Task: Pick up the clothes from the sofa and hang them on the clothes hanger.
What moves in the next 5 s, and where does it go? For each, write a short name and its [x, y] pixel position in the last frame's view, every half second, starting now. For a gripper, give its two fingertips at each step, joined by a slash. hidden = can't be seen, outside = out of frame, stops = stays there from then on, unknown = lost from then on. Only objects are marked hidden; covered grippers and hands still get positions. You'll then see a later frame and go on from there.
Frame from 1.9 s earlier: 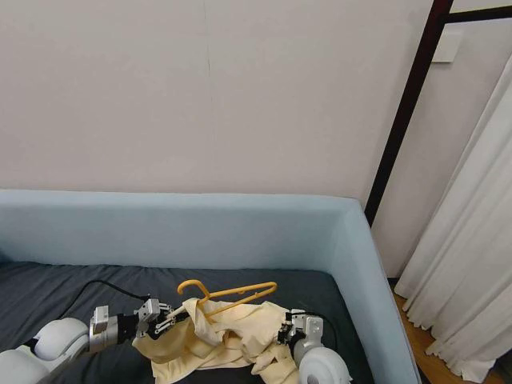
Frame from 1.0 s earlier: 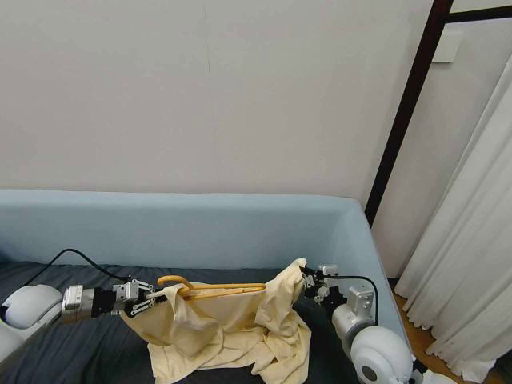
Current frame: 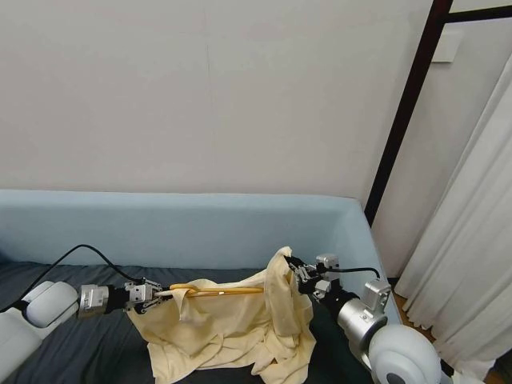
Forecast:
pale yellow hoodie: [229, 326] [231, 328] [232, 327] [240, 320] [249, 314] [255, 316] [254, 314] [249, 316] [253, 322] [256, 330] [258, 332]
orange plastic hanger: [196, 294] [211, 294] [229, 285] [245, 266] [258, 254] [268, 258] [263, 253] [256, 256] [264, 271] [273, 283] [275, 284]
robot's left gripper: [179, 292]/[179, 292] [194, 293]/[194, 293] [211, 288]/[211, 288] [229, 273]/[229, 274] [240, 260]/[240, 260] [251, 261]/[251, 261] [247, 254]/[247, 254] [235, 252]/[235, 253] [248, 265]/[248, 266] [255, 272]/[255, 272] [257, 276]/[257, 276]
robot's right gripper: [288, 256]/[287, 256] [276, 265]/[275, 265] [265, 272]/[265, 272] [275, 260]/[275, 260] [265, 272]/[265, 272] [259, 271]/[259, 271] [265, 277]/[258, 287] [289, 262]/[266, 289] [314, 270]/[292, 295] [313, 285]/[299, 305] [306, 293]/[302, 298]

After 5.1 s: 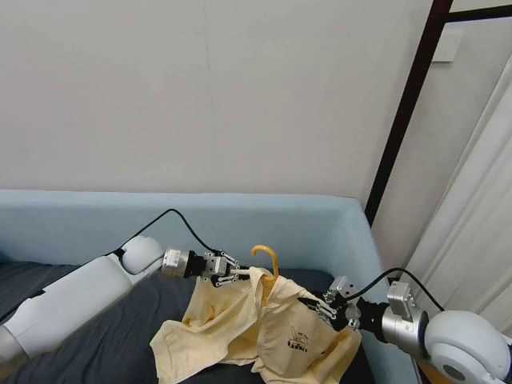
pale yellow hoodie: [258, 332] [260, 322] [262, 313] [265, 303] [268, 301] [266, 301] [266, 301] [270, 300] [281, 298] [288, 295] [286, 291]
orange plastic hanger: [275, 284] [280, 267] [285, 250] [286, 232] [282, 228] [281, 228] [282, 228] [285, 228] [294, 225] [299, 223] [293, 218]
robot's left gripper: [256, 275]/[256, 275] [253, 258]/[253, 271] [235, 232]/[242, 263] [228, 223]/[251, 250] [227, 234]/[255, 248] [233, 232]/[254, 242] [241, 233]/[247, 236] [245, 228]/[245, 228] [263, 197]/[263, 197] [274, 230]/[274, 230] [252, 242]/[263, 251]
robot's right gripper: [304, 295]/[302, 298] [304, 286]/[302, 289] [310, 267]/[308, 268] [309, 248]/[307, 250] [306, 245]/[304, 246] [304, 246]/[302, 247] [305, 246]/[302, 248] [306, 247]/[304, 248] [313, 247]/[311, 248] [318, 237]/[315, 238] [308, 237]/[306, 238]

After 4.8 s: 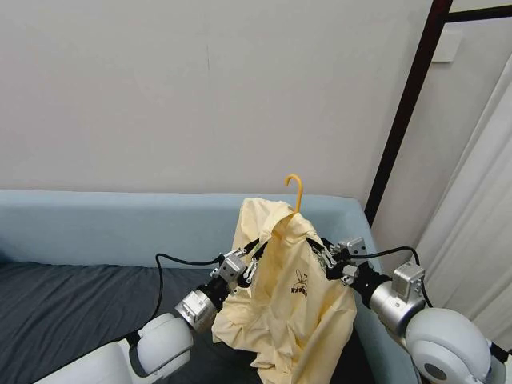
pale yellow hoodie: [286, 293] [286, 288] [302, 267] [350, 251] [400, 236] [443, 225] [456, 226] [461, 206] [448, 186] [435, 166] [432, 157]
orange plastic hanger: [294, 222] [292, 214] [318, 184] [364, 152] [438, 119] [500, 93] [510, 99] hidden hidden [471, 41] [472, 45]
robot's left gripper: [259, 240]/[265, 245] [233, 244]/[256, 261] [194, 282]/[227, 296] [184, 318]/[219, 323] [169, 324]/[207, 325] [175, 331]/[212, 332] [183, 328]/[219, 331] [187, 333]/[224, 335] [186, 335]/[223, 336] [184, 332]/[222, 335] [180, 327]/[218, 330]
robot's right gripper: [312, 238]/[309, 239] [311, 233]/[308, 233] [339, 204]/[336, 204] [383, 172]/[379, 173] [475, 131]/[470, 131] outside outside outside [493, 94]/[489, 95] [488, 60]/[483, 62] [489, 51]/[485, 52]

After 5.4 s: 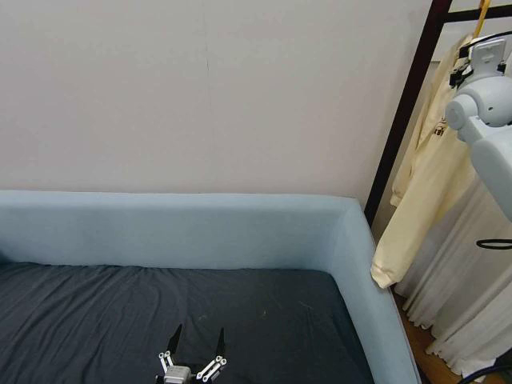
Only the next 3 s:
pale yellow hoodie: [435, 156] [421, 157] [417, 156] [416, 156] [414, 156] [411, 156] [409, 154]
orange plastic hanger: [472, 50] [461, 50] [456, 55] [453, 60] [449, 62] [446, 62] [444, 62]
robot's left gripper: [181, 327]/[219, 330] [182, 329]/[220, 332] [181, 329]/[219, 332] [183, 331]/[221, 333] [181, 329]/[220, 333] [175, 330]/[215, 333] [170, 332]/[209, 335]
robot's right gripper: [482, 58]/[478, 59] [464, 58]/[460, 59] [456, 63]/[452, 64] [463, 54]/[439, 58] [487, 72]/[439, 81] [486, 184]/[441, 187] [468, 305]/[420, 306]

